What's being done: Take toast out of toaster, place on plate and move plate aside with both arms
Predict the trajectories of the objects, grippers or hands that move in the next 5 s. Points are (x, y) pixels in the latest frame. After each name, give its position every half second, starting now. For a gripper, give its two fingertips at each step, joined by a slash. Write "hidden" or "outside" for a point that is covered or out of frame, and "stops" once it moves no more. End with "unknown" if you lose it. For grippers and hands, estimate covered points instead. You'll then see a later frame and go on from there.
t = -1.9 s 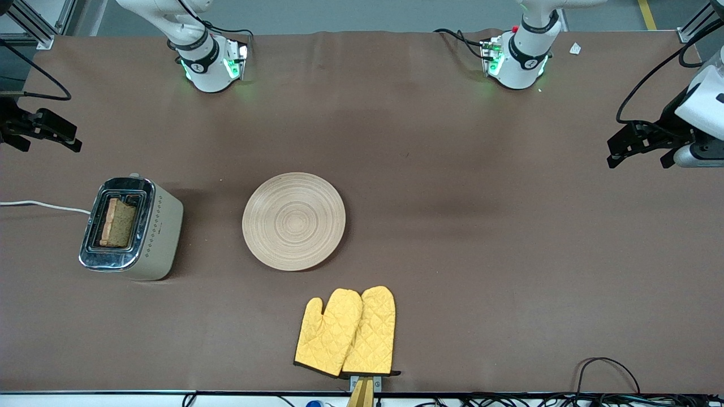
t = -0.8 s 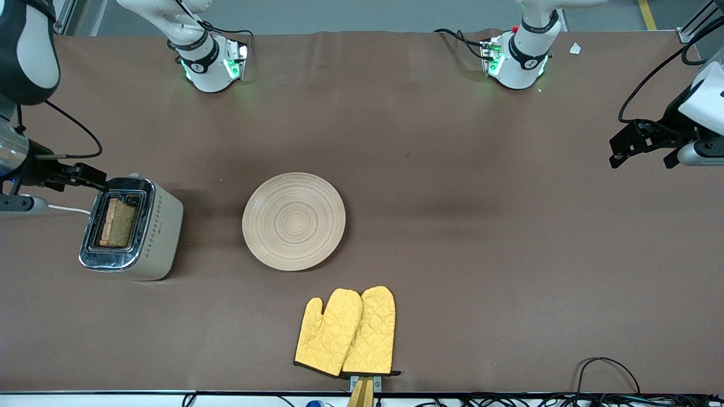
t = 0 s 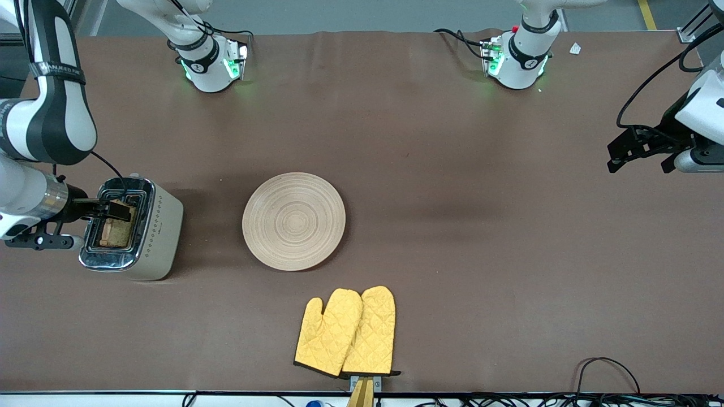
slice of toast: (121, 224) (121, 224) (122, 224) (108, 215) (153, 214) (242, 224) (288, 217) (271, 220) (262, 224) stops
robot's left gripper: (612, 169)/(661, 169) (613, 169)/(662, 169) (613, 170)/(663, 170) (614, 170)/(663, 170) (614, 170)/(663, 170) (614, 170)/(664, 170) (617, 174)/(666, 173) (556, 182)/(596, 185) (484, 211)/(510, 211) (408, 227)/(430, 224) (340, 226)/(363, 223)
robot's right gripper: (90, 216)/(127, 218) (96, 220)/(131, 221) (109, 222)/(128, 222) (88, 219)/(92, 219) (132, 205)/(136, 205) (233, 222)/(235, 222) (285, 211)/(288, 211) (250, 215)/(262, 215) (215, 216)/(240, 214) (177, 214)/(207, 210) (58, 187)/(102, 186)

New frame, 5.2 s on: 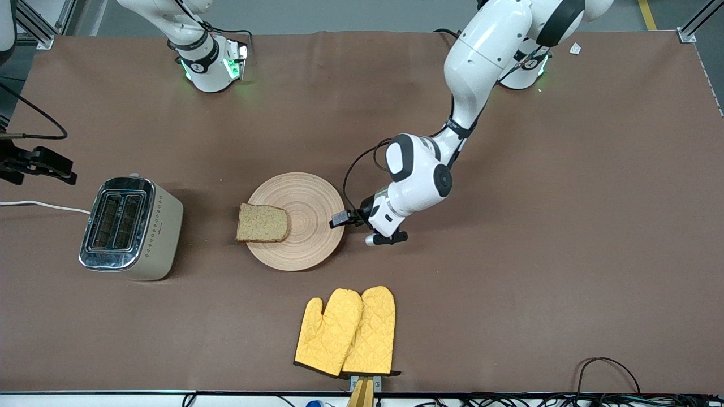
slice of toast: (262, 224) (262, 224) (260, 225) (263, 232) (286, 234) (375, 221) (455, 220) (486, 226) stops
round wooden plate: (294, 222) (293, 222) (292, 223) (295, 227) (324, 231) (417, 227) (494, 227) (522, 232) stops
robot's left gripper: (331, 225)/(354, 223) (330, 226)/(343, 225) (330, 228)/(335, 228) (327, 234)/(331, 235) (361, 245)/(365, 246) (462, 252)/(463, 253) (550, 247)/(550, 248) (563, 253)/(564, 254) (562, 254)/(562, 255) (579, 253)/(582, 261) (598, 256)/(621, 275)

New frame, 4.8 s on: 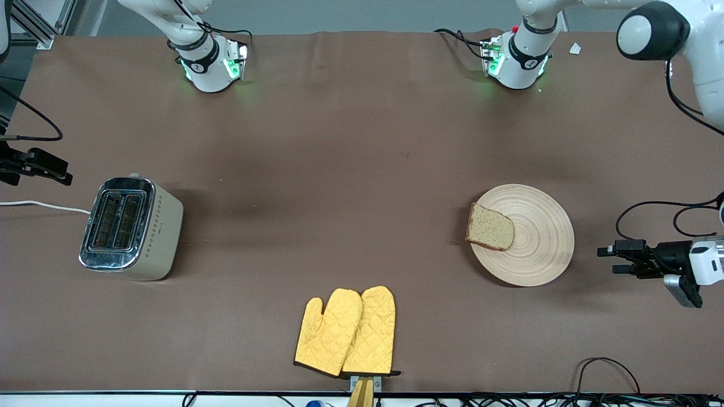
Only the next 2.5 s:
robot's left gripper: (599, 254)/(614, 269) (581, 256)/(617, 277) (568, 229)/(614, 246) (599, 195)/(649, 201) (588, 175)/(637, 178) (591, 166)/(640, 168)

